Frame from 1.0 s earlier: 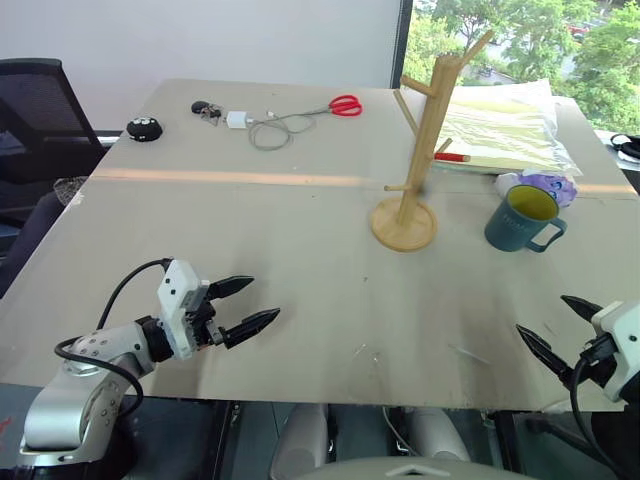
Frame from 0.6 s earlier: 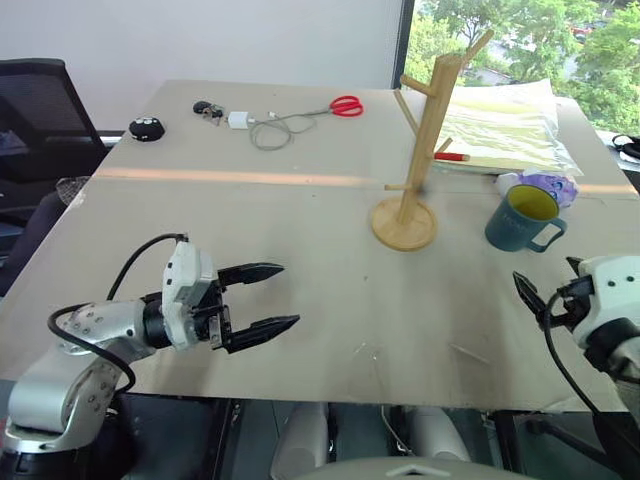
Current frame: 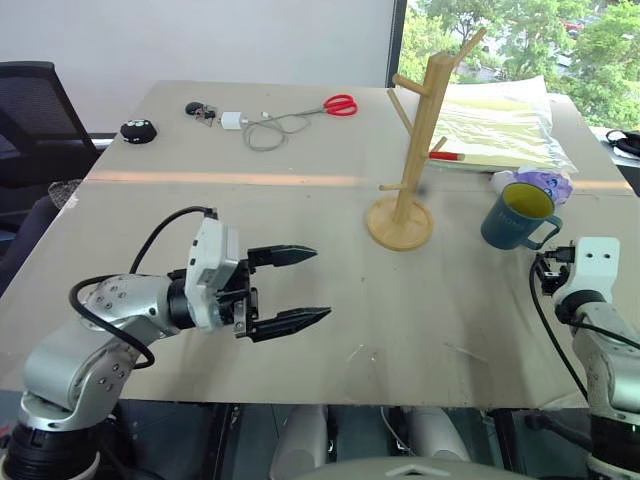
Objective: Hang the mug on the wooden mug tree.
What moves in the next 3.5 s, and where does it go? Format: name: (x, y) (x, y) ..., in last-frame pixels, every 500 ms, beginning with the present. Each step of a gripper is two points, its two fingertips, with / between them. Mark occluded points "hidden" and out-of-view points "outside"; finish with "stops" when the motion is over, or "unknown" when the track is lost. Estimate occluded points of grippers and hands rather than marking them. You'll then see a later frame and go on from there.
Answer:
teal mug with yellow interior: (519, 217) (514, 214) (507, 222) (441, 199) (442, 197) (454, 190) (416, 197) (451, 208)
wooden mug tree: (414, 154) (411, 153) (411, 153) (411, 153) (417, 154) (411, 154) (429, 157) (435, 162)
left gripper: (318, 253)/(332, 310) (319, 257)/(333, 314) (307, 246)/(328, 300) (272, 249)/(292, 294) (263, 241)/(283, 291) (265, 244)/(286, 294) (261, 243)/(286, 291) (251, 267)/(279, 302)
right gripper: (536, 254)/(573, 243) (526, 238)/(553, 229) (531, 228)/(543, 223) (468, 195)/(476, 182) (468, 189)/(475, 178) (480, 181)/(486, 171) (438, 192)/(445, 171) (482, 250)/(503, 217)

